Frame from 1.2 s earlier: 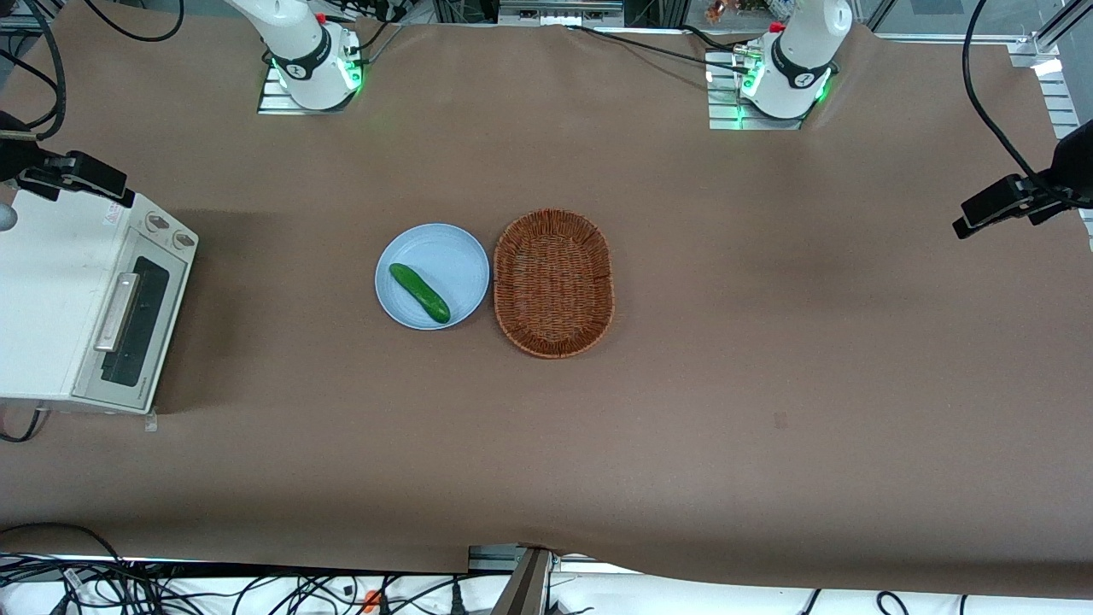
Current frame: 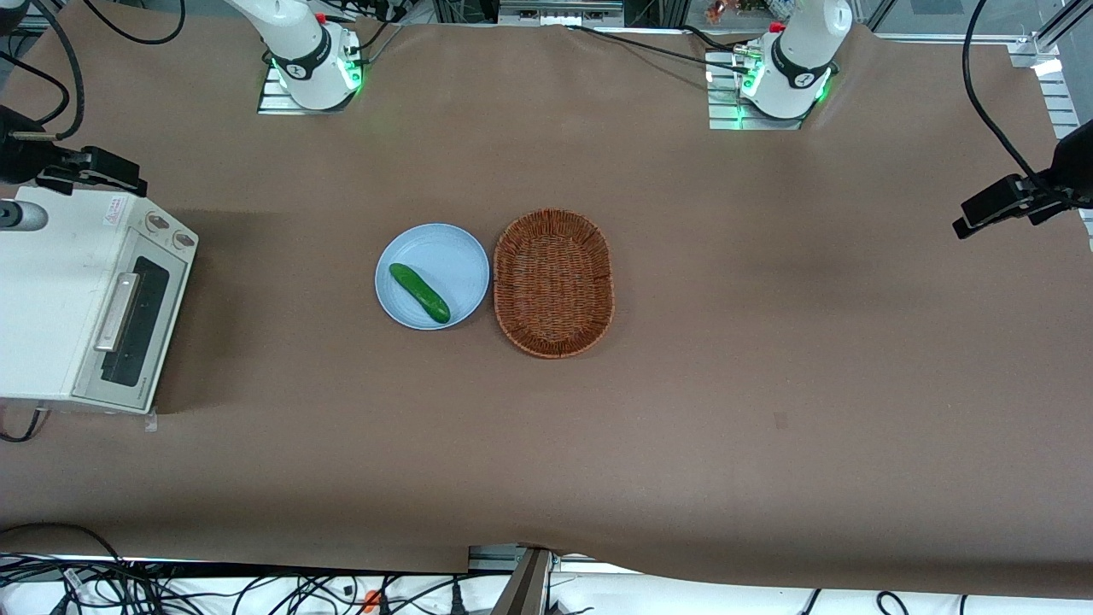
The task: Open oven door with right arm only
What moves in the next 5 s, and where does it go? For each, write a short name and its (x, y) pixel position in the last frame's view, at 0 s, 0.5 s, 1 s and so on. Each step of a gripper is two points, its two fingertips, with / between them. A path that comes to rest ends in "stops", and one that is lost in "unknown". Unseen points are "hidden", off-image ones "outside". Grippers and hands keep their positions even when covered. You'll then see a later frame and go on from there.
gripper: (74, 188)/(141, 190) (97, 189)/(161, 188) (126, 208)/(183, 208) (155, 232)/(185, 231) (158, 259)/(159, 259) (129, 282)/(130, 282) (109, 299)/(110, 299) (107, 300)/(107, 300) (112, 304)/(112, 304) (126, 306)/(127, 306) (162, 314)/(163, 314)

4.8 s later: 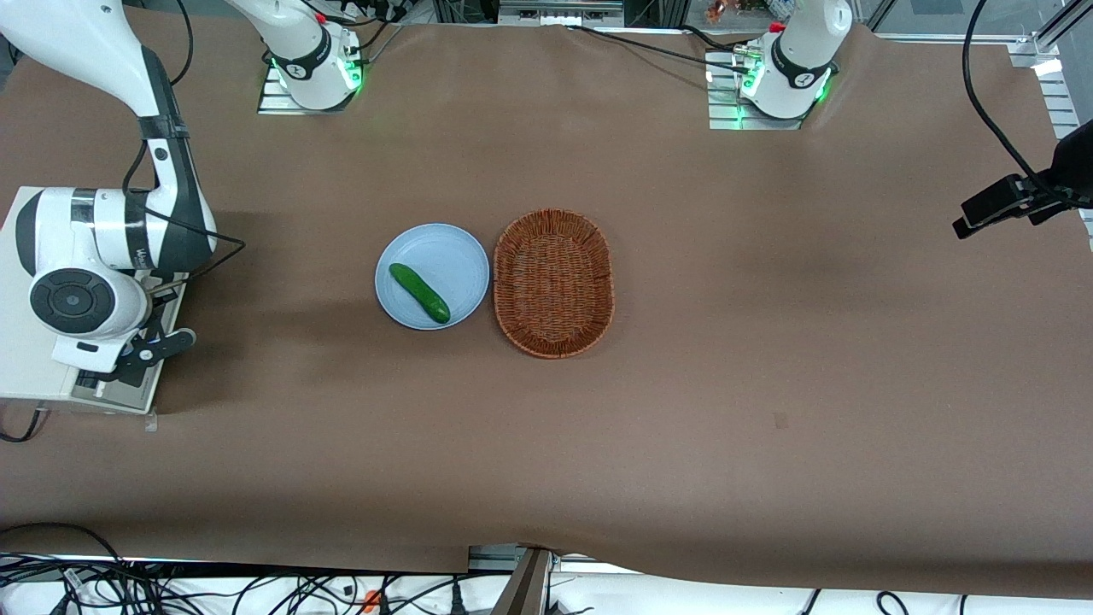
toaster oven door: (144, 323) (168, 326) (186, 330) (198, 335) (205, 338) stops
gripper: (140, 309)/(140, 309) (191, 322)/(192, 321) (237, 337)/(237, 337) (255, 343)/(255, 343) (264, 329)/(265, 329) (259, 337)/(272, 335) (179, 337)/(228, 321) (110, 295)/(167, 277) (70, 265)/(135, 254) (60, 247)/(128, 243) (49, 230)/(118, 230)

